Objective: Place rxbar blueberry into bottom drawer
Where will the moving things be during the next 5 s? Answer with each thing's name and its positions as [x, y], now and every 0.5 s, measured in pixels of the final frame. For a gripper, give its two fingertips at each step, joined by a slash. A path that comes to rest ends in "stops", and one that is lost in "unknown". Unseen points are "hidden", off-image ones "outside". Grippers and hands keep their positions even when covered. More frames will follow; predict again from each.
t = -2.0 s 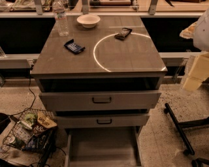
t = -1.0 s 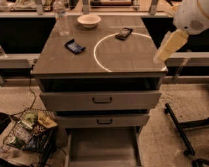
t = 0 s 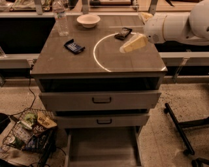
robot gripper with yellow fingers: [121, 50]/[139, 14] [118, 51]/[137, 15] [112, 53]/[132, 20] [96, 54]/[118, 25] [86, 55]/[108, 28] [77, 56]/[98, 31] [71, 56]/[92, 34] [69, 56]/[90, 35] [68, 56]/[89, 36] [68, 55]/[86, 39] [69, 52]/[83, 40]

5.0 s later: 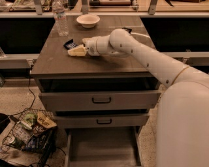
blue rxbar blueberry bar: [74, 47] [74, 46] [74, 46] [74, 46] [76, 45] [82, 41] [91, 32] [106, 36] [124, 53] [138, 70] [143, 82]
robot gripper with yellow fingers: [69, 52]/[83, 40] [72, 48]/[78, 42] [72, 48]/[78, 42] [72, 48]/[78, 42] [74, 47]/[80, 40] [80, 43]/[85, 36] [89, 36]/[95, 26] [104, 40]/[109, 30] [122, 57]/[127, 46] [137, 75]/[140, 63] [143, 87]/[145, 76]

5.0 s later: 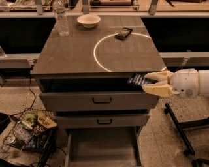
blue rxbar blueberry bar: [143, 82] [144, 83] [153, 94] [155, 111] [157, 128] [159, 136] [160, 139] [146, 146] [131, 157] [117, 158] [110, 156]
robot gripper with yellow fingers: [143, 87]/[145, 76] [143, 88]/[146, 77] [152, 98]/[154, 87] [154, 115]/[157, 105] [156, 131]/[159, 122] [158, 140]/[161, 131] [159, 143]/[161, 133] [145, 149]/[148, 141] [130, 160]/[133, 152] [117, 161]/[119, 154] [110, 159]/[112, 152]

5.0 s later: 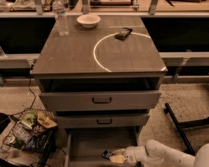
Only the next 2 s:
blue rxbar blueberry bar: [110, 156] [107, 153] [107, 153] [107, 155] [110, 160]
robot gripper with yellow fingers: [110, 159]/[112, 152] [107, 156]/[109, 150] [107, 156]/[109, 150] [106, 157]/[109, 150] [104, 160]/[109, 150]

